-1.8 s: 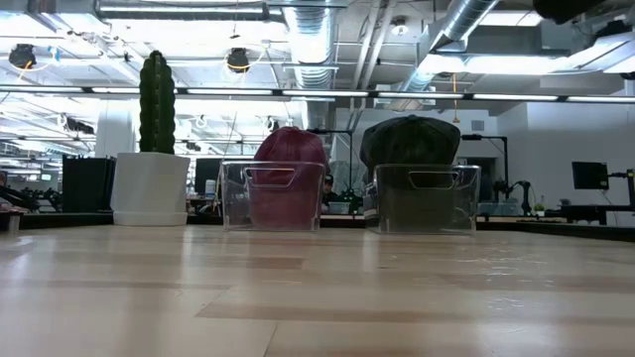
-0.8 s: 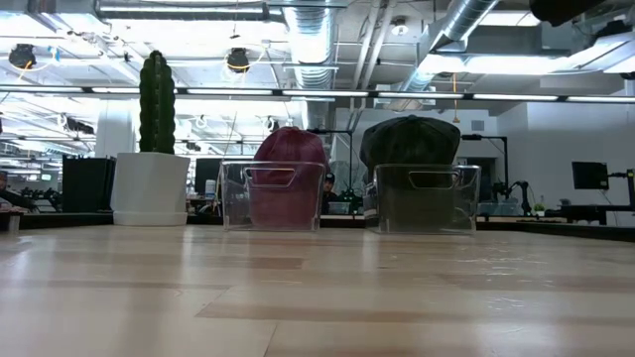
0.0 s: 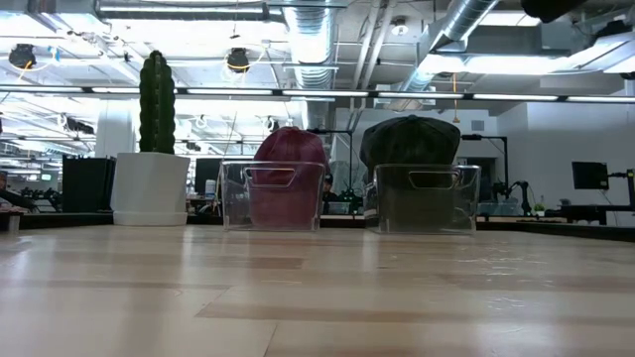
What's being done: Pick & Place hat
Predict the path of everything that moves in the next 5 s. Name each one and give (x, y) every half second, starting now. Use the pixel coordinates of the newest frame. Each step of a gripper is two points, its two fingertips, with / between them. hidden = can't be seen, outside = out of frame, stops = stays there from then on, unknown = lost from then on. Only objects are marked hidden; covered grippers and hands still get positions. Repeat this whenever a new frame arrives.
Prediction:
maroon baseball cap: hidden hidden hidden hidden hidden hidden (273, 2) hidden hidden hidden (297, 40)

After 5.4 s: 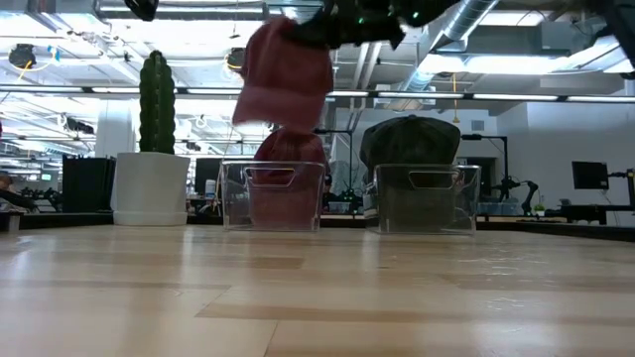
maroon baseball cap: (285, 75) (283, 123) (288, 146) (284, 158) (282, 174) (282, 178) stops
robot's left gripper: outside outside outside outside outside outside outside outside (152, 29)/(139, 11) (158, 53)/(146, 36) (160, 78)/(149, 62)
robot's right gripper: (285, 29)/(285, 29) (280, 79)/(280, 79) (285, 98)/(285, 98) (272, 114)/(272, 114) (273, 127)/(273, 128) (277, 117)/(277, 124) (296, 86)/(295, 97) (345, 8)/(337, 32) outside (487, 54)/(471, 79) (522, 71)/(497, 95)

